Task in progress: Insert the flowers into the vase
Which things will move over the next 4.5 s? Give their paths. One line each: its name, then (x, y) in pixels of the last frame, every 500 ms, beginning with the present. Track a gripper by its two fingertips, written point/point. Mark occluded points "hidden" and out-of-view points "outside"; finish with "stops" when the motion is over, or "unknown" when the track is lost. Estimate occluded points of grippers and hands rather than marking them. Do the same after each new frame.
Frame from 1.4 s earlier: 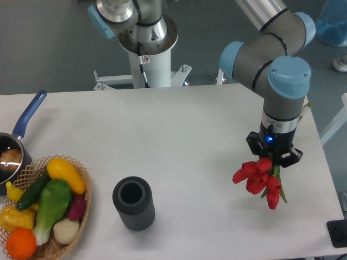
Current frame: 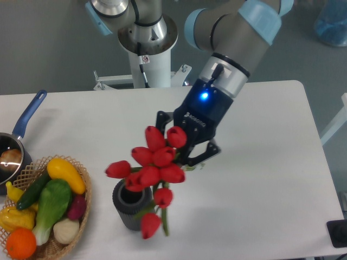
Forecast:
red tulip bouquet: (155, 174) (129, 154) (113, 146) (110, 154) (111, 163) (113, 173) (119, 185) (123, 193) (125, 192) (125, 192)
gripper: (163, 174)/(163, 174) (124, 162)/(124, 162) (121, 151)/(121, 151) (110, 160)/(110, 160) (111, 164)/(111, 164) (113, 173)/(113, 173) (118, 184)/(118, 184) (126, 199)/(122, 192) (144, 204)/(123, 173) (177, 182)/(150, 156)

